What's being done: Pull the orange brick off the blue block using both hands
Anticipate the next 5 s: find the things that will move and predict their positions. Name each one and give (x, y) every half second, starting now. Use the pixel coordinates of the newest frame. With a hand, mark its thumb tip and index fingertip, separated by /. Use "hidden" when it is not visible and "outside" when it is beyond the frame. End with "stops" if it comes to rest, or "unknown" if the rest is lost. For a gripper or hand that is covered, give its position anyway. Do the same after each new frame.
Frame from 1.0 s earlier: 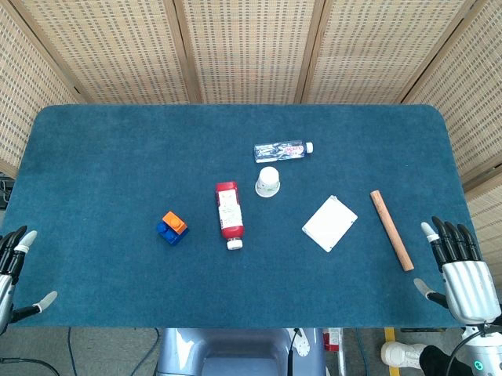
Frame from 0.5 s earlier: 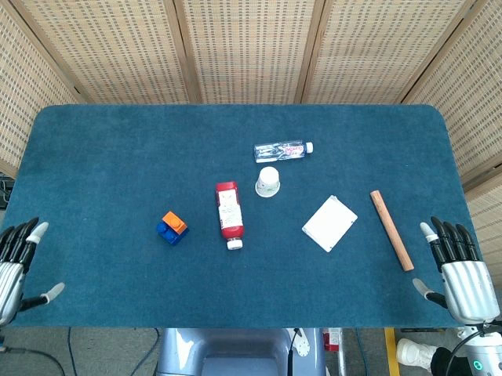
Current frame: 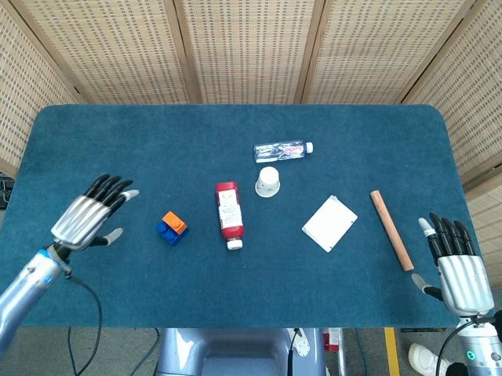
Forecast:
orange brick: (174, 222) (174, 222) (174, 222) (174, 222) (173, 222) (172, 212) (178, 193) (205, 181) (234, 179) (241, 177) (242, 178)
blue block: (172, 231) (172, 231) (172, 231) (172, 231) (171, 230) (174, 222) (190, 205) (222, 196) (250, 193) (258, 193) (258, 197)
left robot hand: (122, 230)/(138, 192) (154, 228)/(175, 197) (158, 231)/(178, 203) (165, 231)/(182, 206) (170, 228)/(179, 212) (168, 219)/(173, 203) (174, 203)/(177, 183) (201, 193)/(205, 172) (230, 190)/(232, 170) (238, 188)/(238, 169) (238, 189)/(237, 170)
right robot hand: (413, 275)/(420, 219) (417, 273)/(426, 218) (419, 273)/(428, 217) (419, 273)/(429, 217) (419, 272)/(429, 217) (416, 269)/(425, 214) (402, 253)/(406, 198) (368, 227)/(365, 172) (327, 214)/(318, 160) (290, 217)/(275, 169) (270, 216)/(256, 181)

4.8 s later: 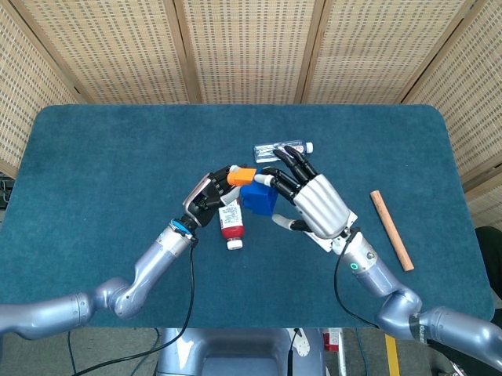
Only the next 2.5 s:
orange brick: (242, 178) (242, 179) (232, 180) (188, 181) (152, 190) (149, 219)
blue block: (259, 196) (256, 199) (260, 194) (285, 206) (302, 217) (291, 228)
left robot hand: (239, 189)/(238, 169) (237, 190)/(235, 171) (228, 186)/(224, 167) (183, 189)/(183, 170) (146, 198)/(148, 178) (141, 225)/(144, 201)
right robot hand: (274, 217)/(256, 178) (265, 215)/(256, 186) (274, 212)/(265, 184) (297, 221)/(287, 195) (317, 230)/(304, 202) (322, 233)/(304, 200)

